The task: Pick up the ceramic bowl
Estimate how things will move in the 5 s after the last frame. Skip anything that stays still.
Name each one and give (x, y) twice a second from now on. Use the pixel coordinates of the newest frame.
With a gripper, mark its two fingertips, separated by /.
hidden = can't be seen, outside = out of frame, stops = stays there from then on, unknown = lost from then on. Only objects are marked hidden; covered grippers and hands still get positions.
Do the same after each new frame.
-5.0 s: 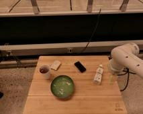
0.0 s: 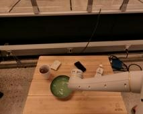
robot gripper: (69, 84)/(83, 91) (70, 85)/(84, 93) (70, 86)/(84, 94) (70, 85)/(84, 92) (70, 85)/(85, 93) (67, 88)/(82, 98) (61, 90)/(76, 99) (62, 91)/(76, 98) (67, 91)/(72, 95) (68, 91)/(71, 93) (69, 88)/(71, 90)

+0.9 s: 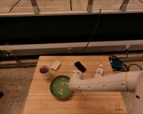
green ceramic bowl: (62, 87) (62, 87) (62, 87) (62, 87) (62, 87) (62, 87) (62, 87) (62, 87) (61, 85) (62, 84) (63, 83)
robot gripper: (70, 86)/(84, 94) (70, 85)/(84, 93) (70, 85)/(85, 93) (67, 87)/(82, 97) (62, 90)/(77, 99) (61, 90)/(76, 99) (66, 91)/(72, 95) (68, 92)/(71, 94) (69, 89)/(71, 90) (70, 87)/(72, 88) (71, 84)/(73, 86)

